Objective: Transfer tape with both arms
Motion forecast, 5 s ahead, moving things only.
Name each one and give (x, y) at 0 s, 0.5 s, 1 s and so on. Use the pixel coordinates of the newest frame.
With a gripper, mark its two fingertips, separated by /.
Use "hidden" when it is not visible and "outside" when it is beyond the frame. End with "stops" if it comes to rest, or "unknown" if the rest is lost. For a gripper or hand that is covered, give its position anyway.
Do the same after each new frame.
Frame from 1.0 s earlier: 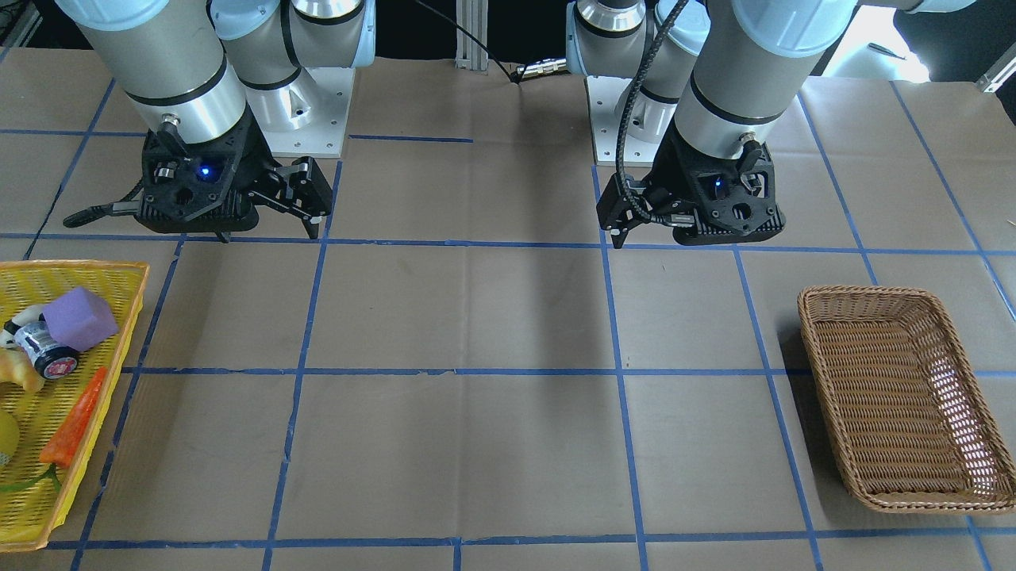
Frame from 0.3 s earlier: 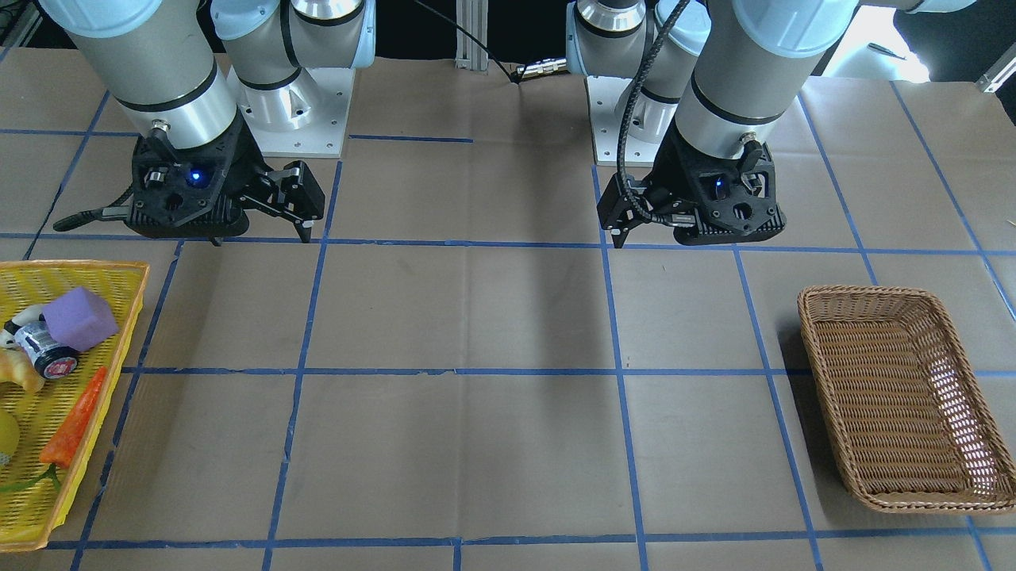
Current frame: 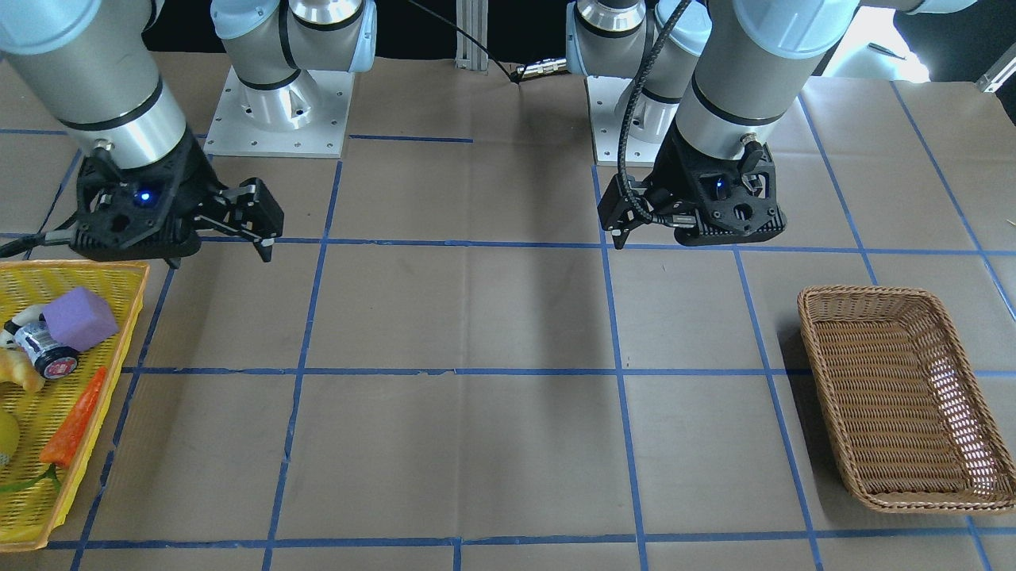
yellow tape roll: (3, 436) (3, 436) (3, 436) (3, 436) (23, 429) (72, 413) (148, 393) (280, 366) (412, 339) (498, 322) (498, 322)
robot's left gripper: (693, 238)/(620, 243) (692, 238)/(619, 244) (691, 238)/(618, 243) (692, 238)/(619, 243) (692, 238)/(619, 243) (692, 238)/(620, 243) (693, 238)/(620, 243) (693, 238)/(620, 243) (690, 243)/(618, 248) (672, 249)/(602, 255) (586, 284)/(527, 290)
robot's right gripper: (264, 259)/(182, 265) (109, 349)/(26, 367) (21, 401)/outside (26, 405)/outside (9, 411)/outside (20, 400)/(3, 405) (216, 363)/(200, 367) (433, 317)/(420, 318) (504, 294)/(472, 296) (392, 330)/(326, 335) (272, 282)/(193, 284)

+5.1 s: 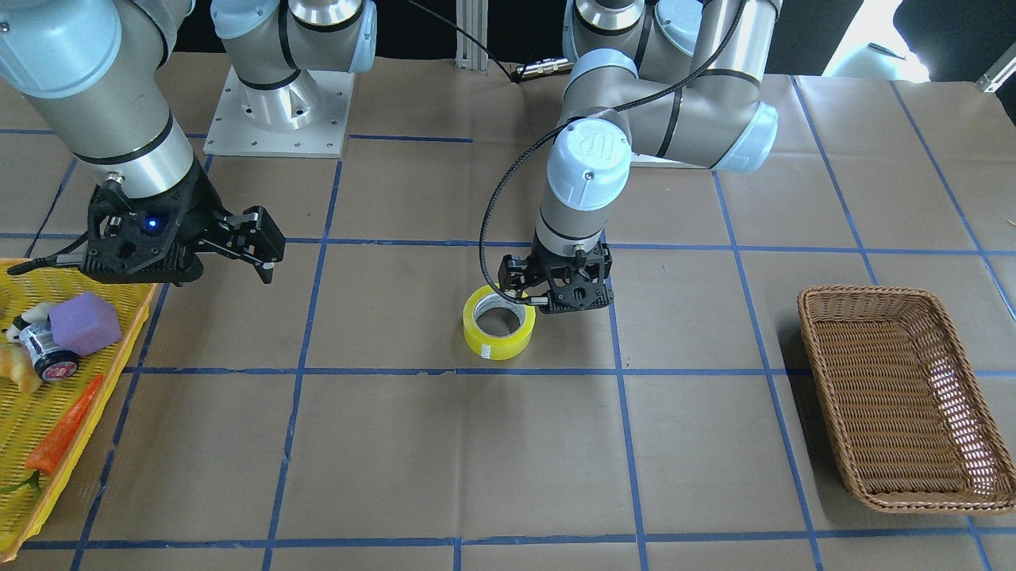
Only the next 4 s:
yellow tape roll: (498, 322) (497, 322) (496, 322) (588, 333) (767, 350) (873, 376) (900, 398) stops
robot's left gripper: (577, 287)/(520, 293) (533, 312)/(491, 316) (519, 317)/(506, 318) (623, 328)/(609, 329) (815, 341)/(800, 342) (930, 386)/(915, 384) (932, 376)/(898, 371) (838, 298)/(791, 293) (715, 234)/(641, 234)
robot's right gripper: (269, 279)/(190, 281) (262, 254)/(180, 255) (273, 237)/(193, 239) (285, 237)/(208, 240) stops

